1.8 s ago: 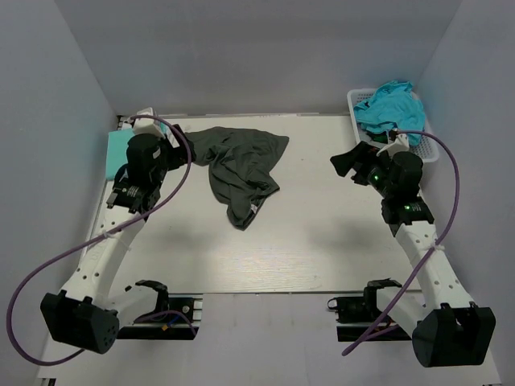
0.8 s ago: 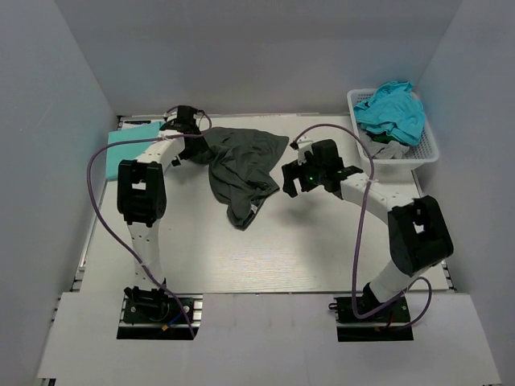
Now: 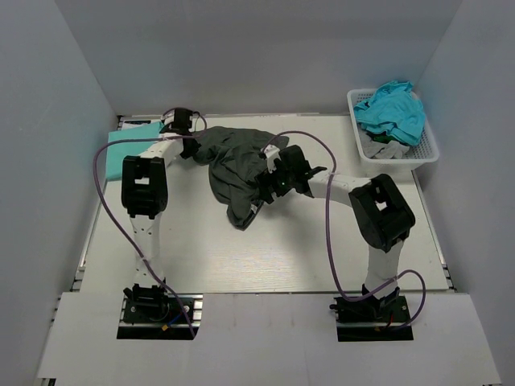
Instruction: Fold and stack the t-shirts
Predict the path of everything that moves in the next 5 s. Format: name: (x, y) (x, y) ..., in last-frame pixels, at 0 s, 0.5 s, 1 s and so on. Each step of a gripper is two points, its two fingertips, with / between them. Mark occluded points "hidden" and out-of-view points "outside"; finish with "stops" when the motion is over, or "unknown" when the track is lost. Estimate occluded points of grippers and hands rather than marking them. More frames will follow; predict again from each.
dark gray t-shirt: (241, 166) (239, 170) (243, 165) (245, 159) (258, 196) (262, 207) (265, 210) stops
robot's left gripper: (193, 154)/(193, 154) (189, 162)/(189, 162) (161, 128)/(161, 128) (136, 130)/(136, 130) (119, 148)/(119, 148) (168, 134)/(168, 134) (190, 157)/(211, 149) (190, 166)/(211, 157) (200, 210)/(220, 200) (204, 221)/(224, 211) (205, 223)/(225, 212)
robot's right gripper: (261, 196)/(277, 184) (266, 187)/(266, 187) (309, 144)/(309, 144) (366, 130)/(366, 130) (399, 148)/(399, 148) (374, 139)/(374, 139) (319, 152)/(340, 152) (317, 160)/(342, 162) (298, 191)/(319, 192) (296, 194)/(301, 194) (299, 168)/(299, 168)

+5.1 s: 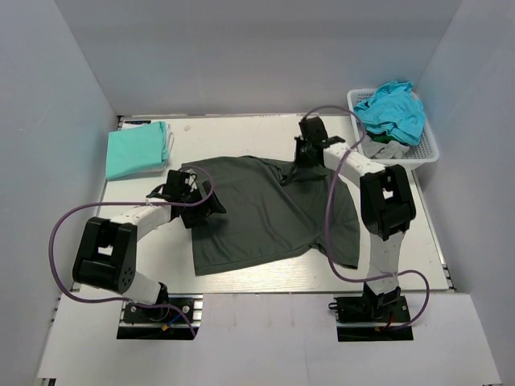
dark gray t-shirt: (266, 210) (265, 202) (264, 198) (263, 197) (262, 191) (262, 185) (262, 183) (262, 183) (262, 183) (263, 191) (264, 194)
robot's left gripper: (205, 223)/(225, 212) (204, 222)/(224, 212) (195, 216)/(217, 205) (190, 190)/(213, 180) (191, 171)/(213, 163) (196, 158)/(218, 152) (174, 208)/(196, 194) (179, 246)/(197, 232) (191, 233)/(191, 233) (185, 243)/(185, 243) (174, 255)/(191, 241)
robot's right gripper: (298, 164)/(298, 164) (290, 109)/(311, 113) (297, 128)/(320, 129) (309, 191)/(333, 194) (313, 206)/(336, 209) (307, 197)/(330, 200) (322, 212)/(345, 219) (321, 233)/(343, 241) (321, 233)/(331, 236) (336, 249)/(336, 249) (329, 250)/(352, 260)

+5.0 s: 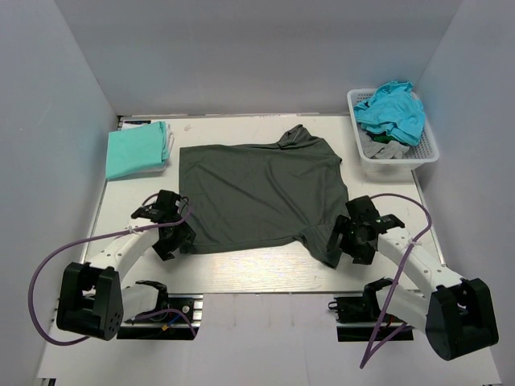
dark gray t-shirt: (264, 195) (264, 195) (264, 195) (264, 195) (261, 190) (262, 182) (262, 177) (261, 175) (261, 175) (262, 177) (263, 179)
robot's left gripper: (173, 256)/(191, 242) (175, 260)/(193, 244) (184, 257)/(189, 252) (188, 252)/(188, 252) (188, 234)/(188, 234) (186, 203)/(186, 203) (184, 184)/(186, 183) (178, 186)/(197, 172) (186, 208)/(206, 194) (182, 215)/(202, 201) (181, 216)/(201, 202)
robot's right gripper: (329, 250)/(353, 260) (325, 254)/(349, 264) (320, 256)/(338, 264) (327, 258)/(327, 258) (321, 225)/(321, 225) (323, 187)/(323, 187) (316, 157)/(316, 157) (306, 155)/(326, 160) (313, 193)/(334, 197) (322, 193)/(343, 200) (327, 196)/(348, 203)

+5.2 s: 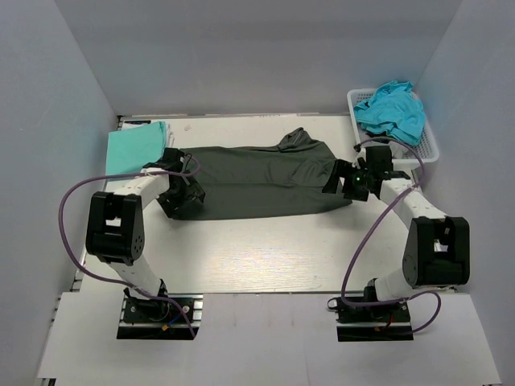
dark gray t-shirt: (262, 179) (263, 185) (264, 208) (265, 218) (266, 219) (266, 219) (266, 219) (266, 219) (265, 222) (265, 229) (265, 229)
robot's left gripper: (180, 216)/(201, 202) (183, 200)/(203, 186) (184, 227)/(204, 212) (175, 212)/(196, 195) (172, 189)/(191, 175) (176, 186)/(189, 177) (185, 181)/(185, 181) (185, 182)/(185, 182) (181, 184)/(181, 184) (179, 201)/(179, 201) (179, 194)/(179, 194)
robot's right gripper: (324, 190)/(344, 196) (314, 182)/(333, 187) (319, 217)/(341, 223) (316, 203)/(339, 207) (301, 157)/(323, 161) (298, 159)/(318, 162) (304, 162)/(312, 163) (309, 163)/(309, 163) (321, 167)/(321, 167) (333, 192)/(333, 192) (331, 211)/(331, 211)

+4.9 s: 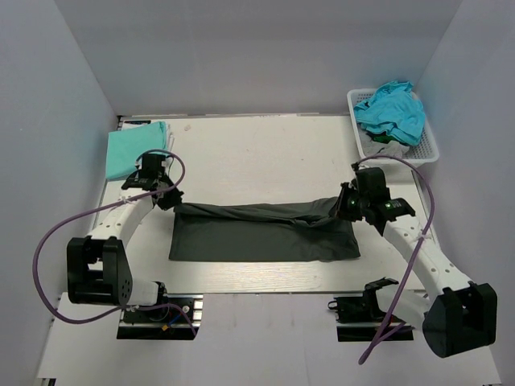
dark gray t-shirt: (265, 232) (264, 224) (265, 226) (265, 231) (265, 231) (265, 231) (264, 231) (257, 225) (249, 213) (253, 214) (256, 213)
robot's left gripper: (179, 201)/(179, 201) (179, 182)/(179, 182) (178, 193)/(178, 193) (178, 212)/(179, 212) (161, 217)/(181, 199) (186, 215)/(204, 199) (188, 230)/(207, 213) (185, 243)/(205, 226) (215, 264)/(237, 249) (251, 271)/(278, 267) (261, 271)/(288, 273)
robot's right gripper: (331, 212)/(331, 212) (332, 181)/(332, 181) (331, 178)/(331, 178) (332, 214)/(332, 214) (322, 220)/(345, 226) (298, 211)/(317, 215) (297, 232)/(316, 236) (292, 204)/(312, 208) (260, 169)/(276, 169) (239, 166)/(254, 165) (237, 165)/(253, 163)

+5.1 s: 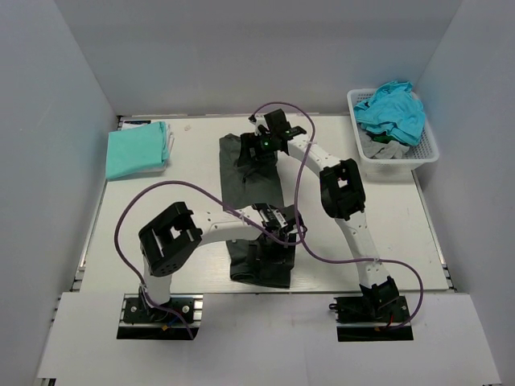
dark gray t-shirt: (256, 213) (256, 213) (256, 213) (255, 209) (254, 196) (253, 187) (253, 187) (253, 188) (252, 188) (248, 172) (248, 166)
robot's left gripper: (260, 268)/(287, 271) (225, 245)/(253, 243) (196, 240)/(222, 229) (199, 236)/(225, 225) (208, 237)/(234, 230) (233, 251)/(253, 251) (236, 256)/(246, 256) (242, 256)/(242, 256) (241, 249)/(241, 249) (227, 205)/(227, 205) (226, 175)/(226, 175)
robot's right gripper: (238, 165)/(254, 162) (255, 156)/(275, 150) (244, 203)/(265, 195) (238, 190)/(260, 187) (238, 177)/(260, 175) (275, 207)/(297, 205) (282, 245)/(301, 243) (292, 249)/(292, 249) (287, 237)/(287, 237) (276, 183)/(276, 183) (270, 159)/(270, 159)

